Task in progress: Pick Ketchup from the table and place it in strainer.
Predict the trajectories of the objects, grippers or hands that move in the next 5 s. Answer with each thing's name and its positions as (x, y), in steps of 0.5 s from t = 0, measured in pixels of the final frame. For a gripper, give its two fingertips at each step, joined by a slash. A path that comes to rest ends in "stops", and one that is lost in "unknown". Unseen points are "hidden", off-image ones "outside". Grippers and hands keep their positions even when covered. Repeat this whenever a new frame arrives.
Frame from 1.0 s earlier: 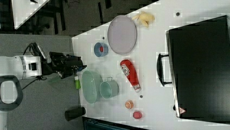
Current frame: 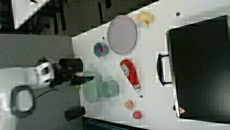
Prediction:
red ketchup bottle: (130, 75) (130, 75) (130, 75) (130, 75) (130, 75) (119, 75) (94, 71) (81, 77) (77, 89) (83, 88) (89, 87)
black robot gripper: (94, 78)/(86, 79) (113, 74)/(106, 73) (125, 72)/(119, 70) (131, 71)/(126, 70) (134, 71)/(130, 70) (124, 71)/(120, 70) (99, 67)/(93, 67) (86, 73)/(80, 74) (82, 87)/(77, 87) (85, 85)/(79, 86) (87, 84)/(81, 84)

